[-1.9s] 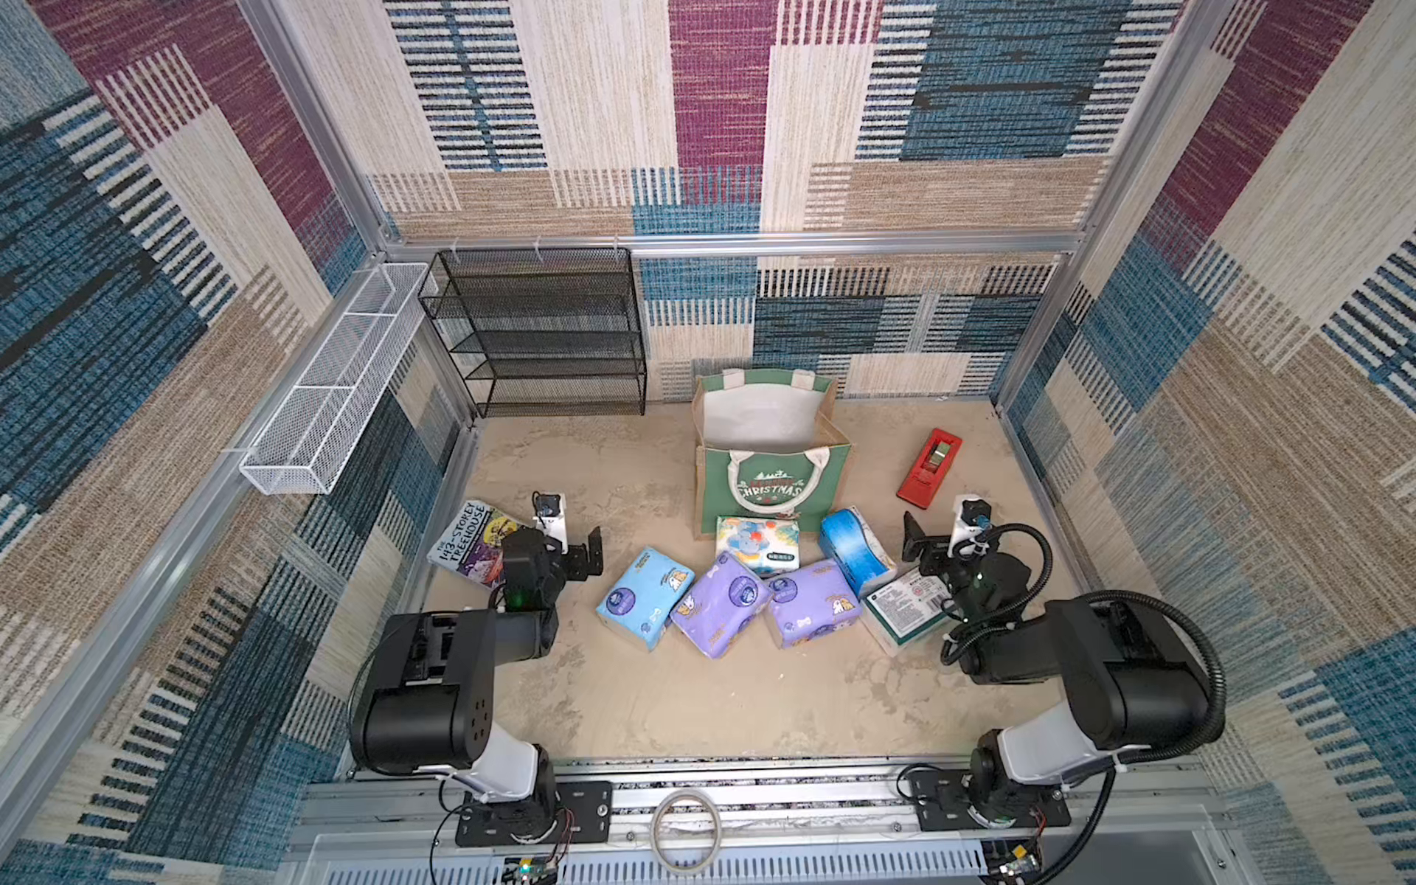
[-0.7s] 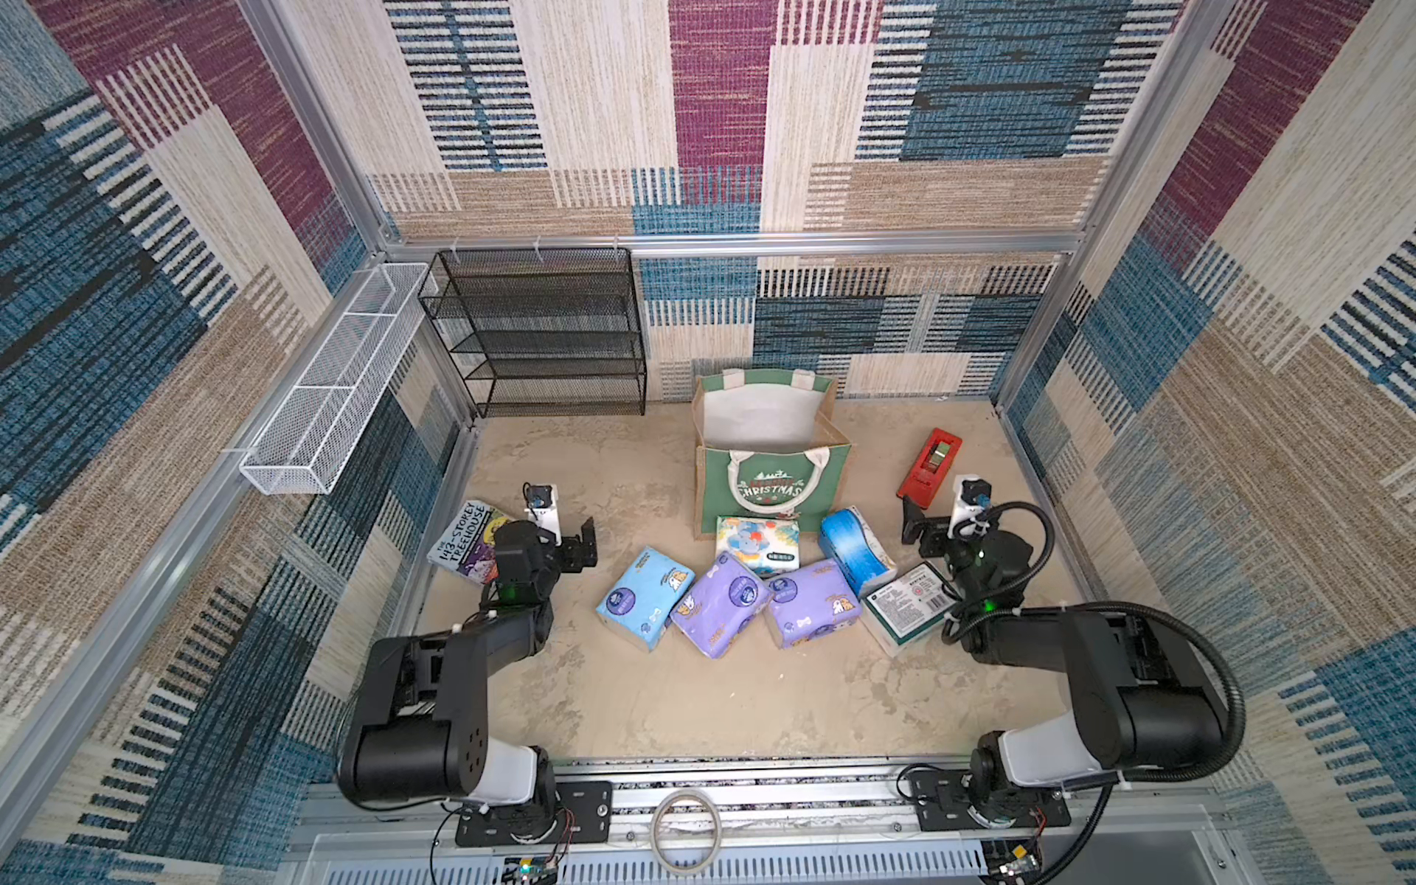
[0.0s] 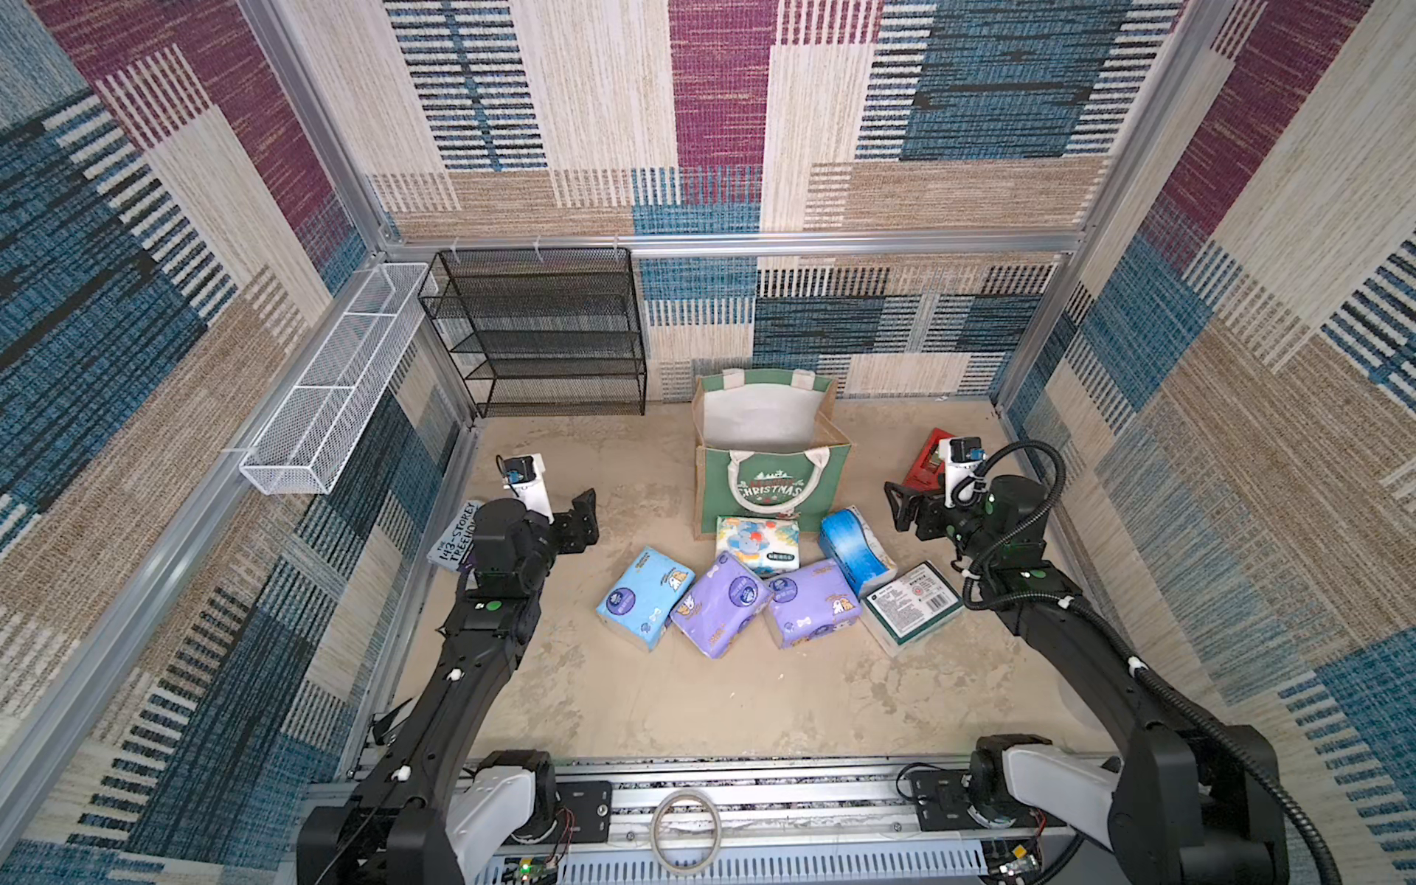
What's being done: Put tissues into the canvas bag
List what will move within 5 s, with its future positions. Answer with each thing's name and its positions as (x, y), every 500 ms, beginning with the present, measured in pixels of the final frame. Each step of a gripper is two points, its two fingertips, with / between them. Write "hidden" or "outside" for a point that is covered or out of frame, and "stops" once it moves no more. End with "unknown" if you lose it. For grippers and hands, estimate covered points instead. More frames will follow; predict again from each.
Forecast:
bright blue tissue pack: (854, 549) (854, 549) (854, 549) (854, 548) (855, 541) (858, 518) (858, 467) (830, 417) (789, 387) (764, 387) (743, 408)
robot's left gripper: (545, 497)/(593, 493) (595, 497)/(641, 500) (592, 502)/(639, 504) (590, 505)/(637, 507) (589, 499)/(637, 500) (605, 479)/(650, 483) (650, 438)/(692, 450) (681, 430)/(713, 438) (699, 431)/(712, 433) (708, 432)/(709, 433) (710, 435)/(711, 435)
robot's right gripper: (886, 485)/(935, 477) (840, 529)/(886, 515) (830, 554)/(877, 536) (836, 561)/(873, 546) (843, 551)/(867, 541) (848, 526)/(874, 517) (854, 481)/(878, 472) (821, 413)/(839, 408) (784, 381)/(801, 385) (758, 384)/(773, 393) (736, 410)/(751, 421)

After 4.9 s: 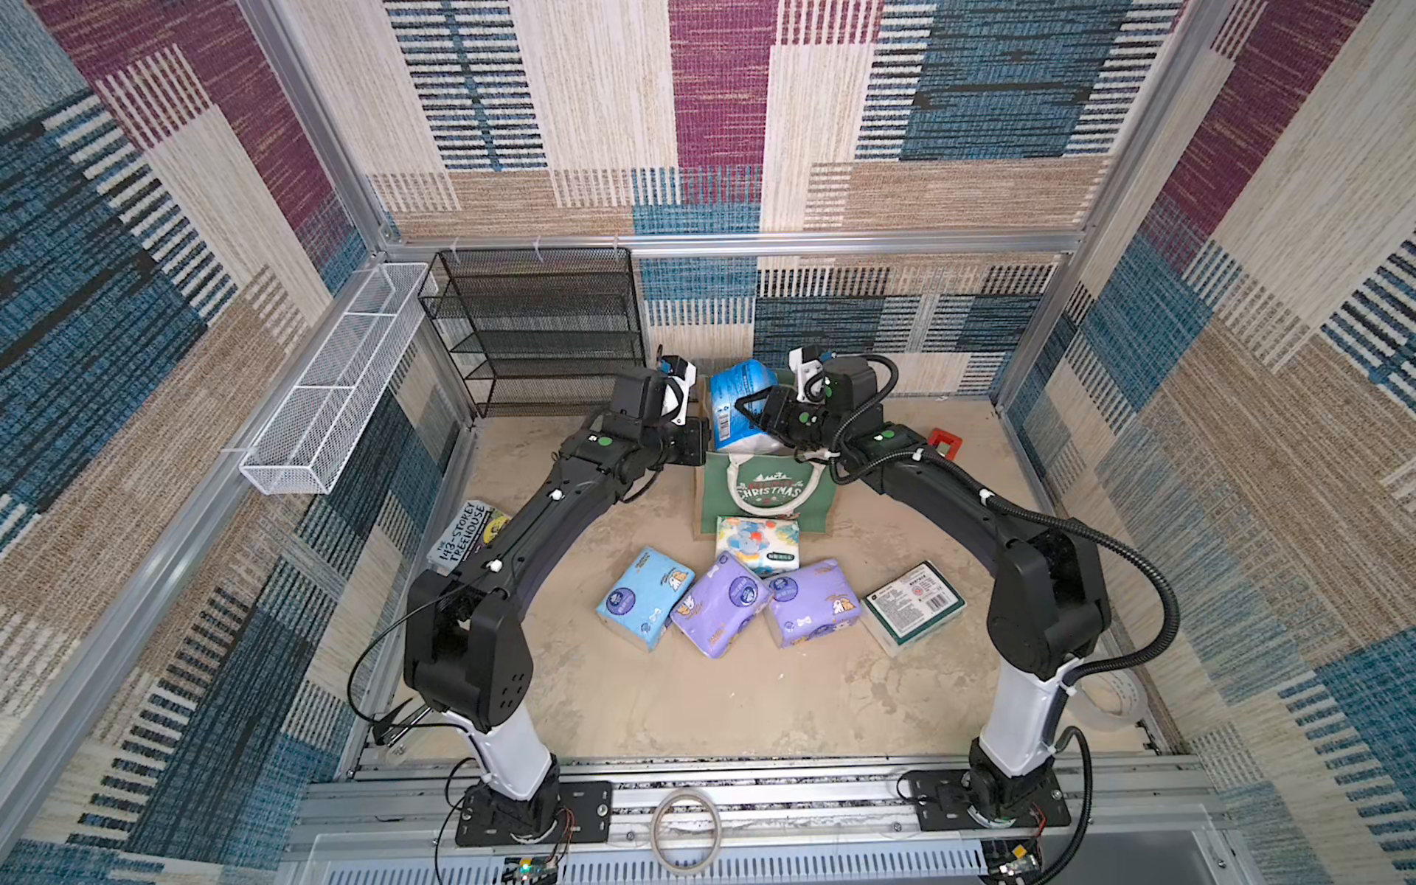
bright blue tissue pack: (743, 405) (743, 421) (744, 434) (748, 447) (751, 462) (746, 468) (736, 470) stops
robot's left gripper: (709, 435)/(710, 435) (714, 439)/(715, 439) (720, 444)/(721, 444) (727, 457)/(728, 457) (729, 459)/(731, 459) (718, 451)/(719, 451) (708, 444)/(709, 444) (682, 446)/(702, 443) (649, 476)/(682, 474) (681, 568)/(711, 573) (694, 592)/(723, 597)
robot's right gripper: (739, 403)/(754, 414) (735, 427)/(751, 439) (726, 440)/(743, 450) (724, 447)/(744, 456) (724, 471)/(745, 481) (715, 474)/(742, 487) (713, 451)/(749, 466) (726, 411)/(766, 420) (759, 426)/(802, 425) (799, 533)/(834, 531) (760, 620)/(791, 618)

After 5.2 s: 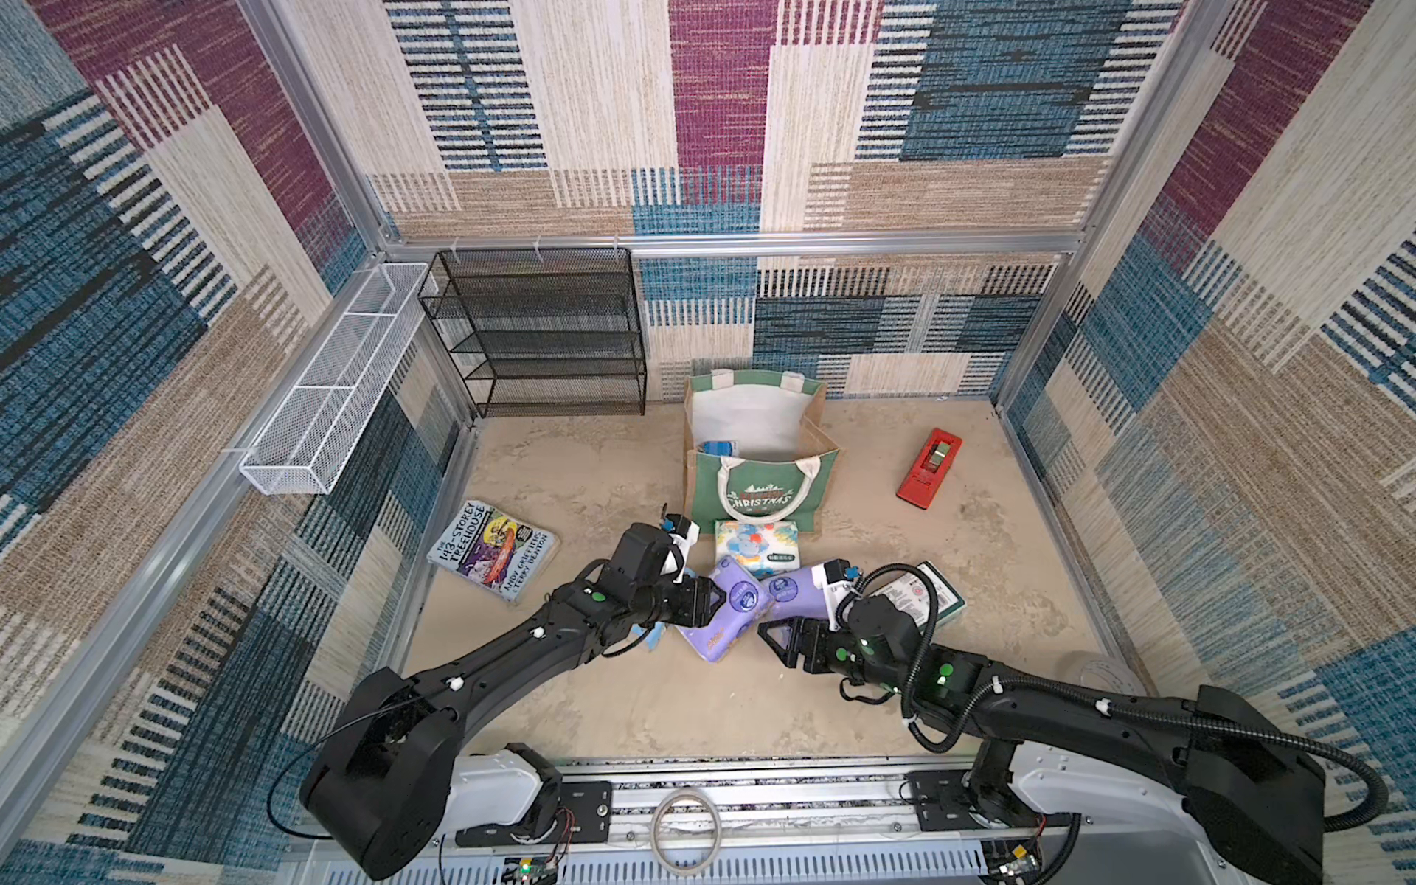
purple tissue pack: (719, 608) (719, 608) (721, 609) (725, 611) (729, 612) (732, 615) (736, 619) (738, 623) stops
robot's left gripper: (695, 592)/(724, 597) (693, 592)/(722, 597) (686, 589)/(716, 596) (690, 597)/(718, 604) (703, 618)/(724, 621) (693, 605)/(722, 608) (705, 611)/(730, 613) (713, 637)/(734, 637) (694, 622)/(723, 620) (702, 632)/(733, 629) (704, 637)/(735, 632)
robot's right gripper: (760, 630)/(790, 631) (742, 630)/(770, 632) (730, 628)/(758, 632) (729, 624)/(756, 629) (740, 610)/(767, 616) (748, 606)/(775, 611) (748, 610)/(775, 615) (748, 605)/(776, 609) (748, 617)/(776, 620) (752, 623)/(774, 626) (761, 632)/(783, 635)

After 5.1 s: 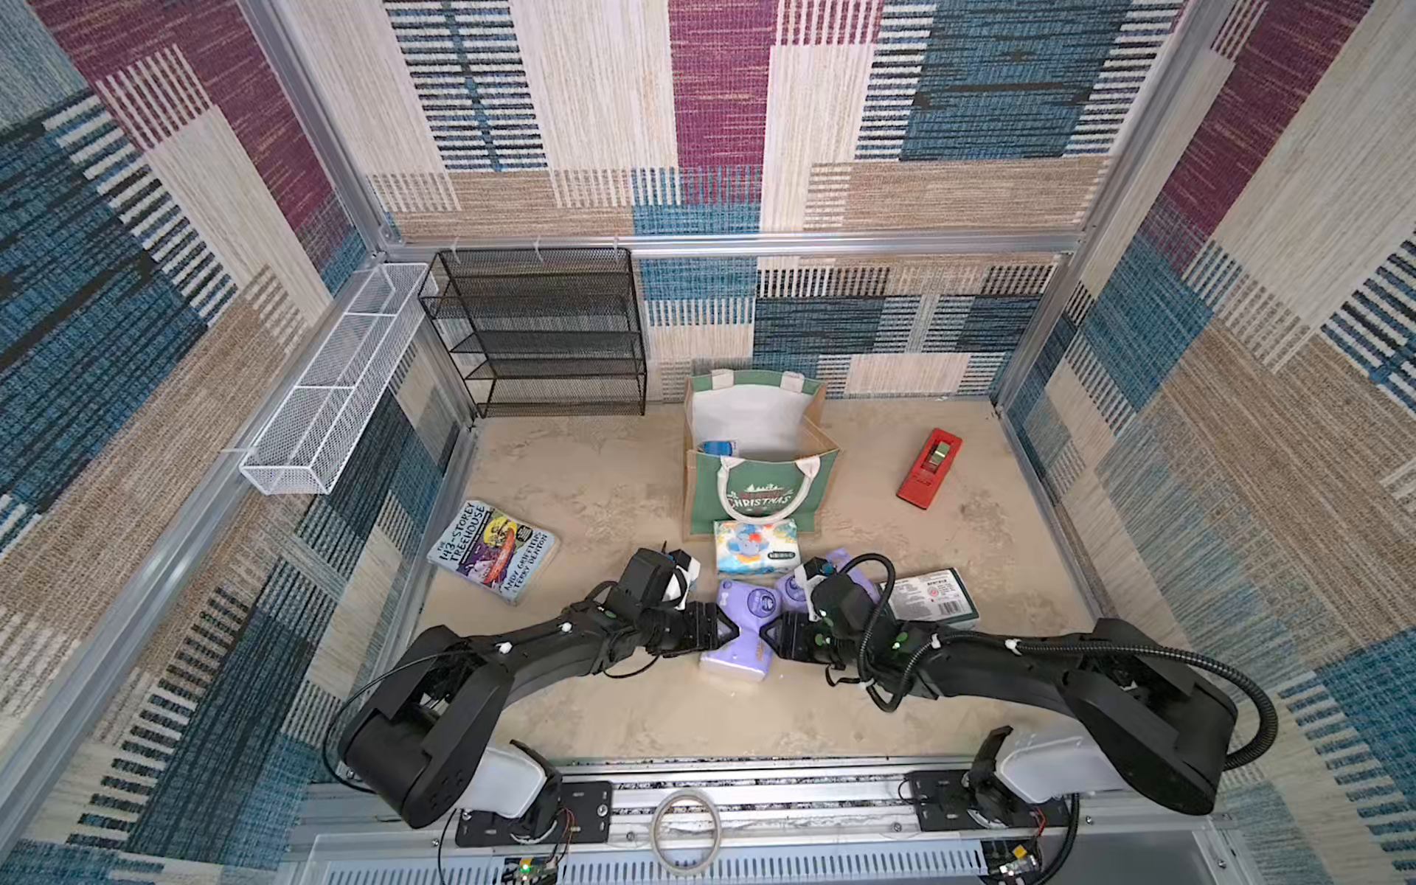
purple tissue pack: (743, 631) (745, 629) (749, 626) (754, 624) (748, 626) (741, 628) (741, 628) (740, 624) (737, 608) (733, 578) (725, 536)
robot's left gripper: (707, 639)/(738, 633) (722, 642)/(746, 633) (732, 635)/(749, 624) (734, 631)/(748, 620) (714, 637)/(738, 623) (713, 645)/(737, 630) (730, 640)/(742, 625) (731, 635)/(738, 626) (731, 616)/(737, 608) (723, 588)/(731, 581) (714, 548)/(723, 541)
robot's right gripper: (763, 632)/(784, 635) (763, 632)/(784, 636) (765, 630)/(786, 633) (768, 628)/(789, 632) (766, 628)/(789, 630) (763, 627)/(787, 630) (763, 629)/(785, 632) (761, 628)/(784, 631) (760, 605)/(791, 607) (784, 535)/(823, 536) (824, 433)/(861, 430)

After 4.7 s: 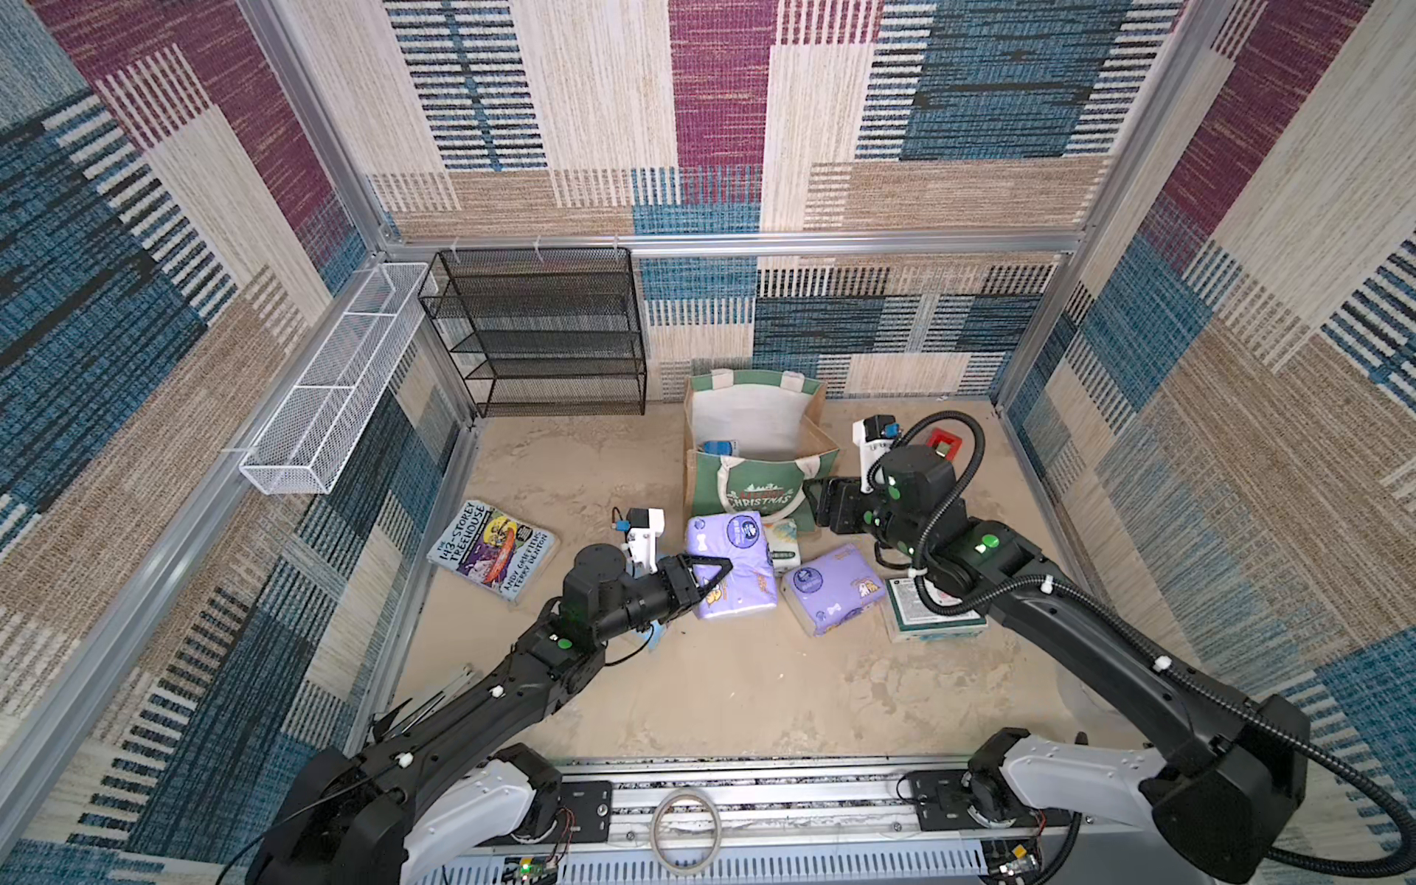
purple tissue pack: (730, 564) (721, 511) (730, 463) (743, 420) (766, 414) (771, 400) (777, 421) (781, 442) (780, 462) (773, 471) (766, 470)
robot's left gripper: (721, 571)/(729, 563) (710, 517)/(720, 510) (715, 450)/(728, 444) (729, 424)/(743, 418) (755, 424)/(769, 417) (757, 400)/(771, 393) (767, 422)/(782, 415) (773, 453)/(787, 446) (776, 475)/(790, 468) (777, 487)/(792, 482) (740, 487)/(771, 478)
robot's right gripper: (806, 484)/(847, 483) (814, 410)/(848, 404) (797, 410)/(821, 404) (806, 410)/(813, 408) (810, 408)/(812, 408) (817, 410)/(818, 410) (814, 408)/(815, 408) stops

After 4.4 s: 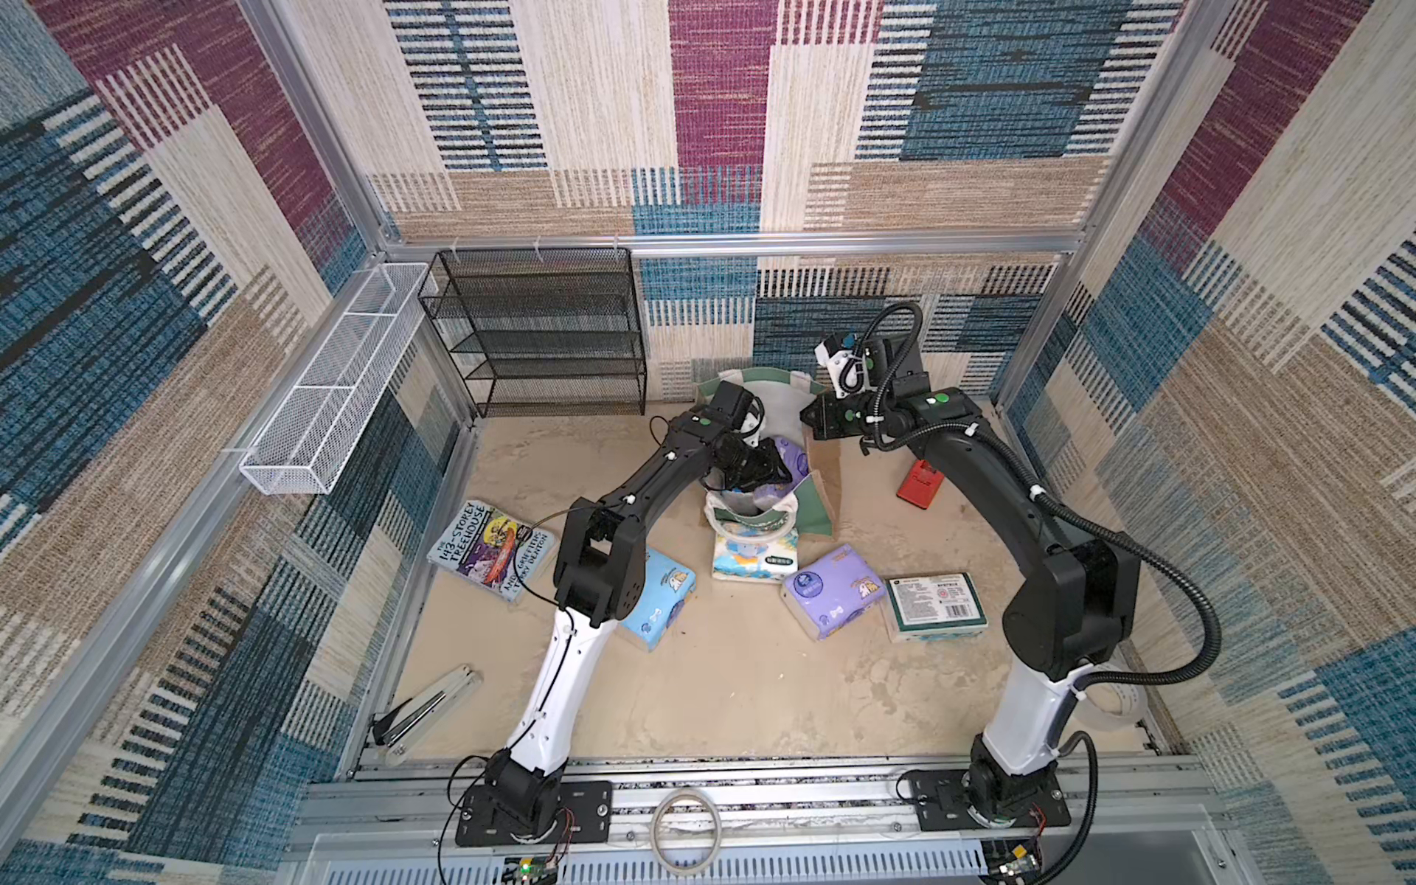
green canvas bag: (768, 456) (757, 454) (747, 453) stops
robot's left gripper: (778, 485)/(792, 480) (750, 489)/(780, 481) (736, 477)/(777, 465) (732, 445)/(779, 431) (724, 431)/(777, 424) (731, 447)/(790, 457) (805, 481)/(860, 508) (871, 505)/(916, 533) (871, 532)/(911, 556) (866, 547)/(898, 565) (836, 561)/(867, 578)
robot's right gripper: (801, 415)/(802, 415) (803, 416)/(804, 416) (805, 413)/(806, 413) (800, 408)/(824, 406) (827, 434)/(876, 427) (901, 477)/(956, 484) (947, 536)/(995, 565) (944, 570)/(981, 609) (942, 574)/(976, 613) (940, 570)/(973, 608) (935, 552)/(968, 584)

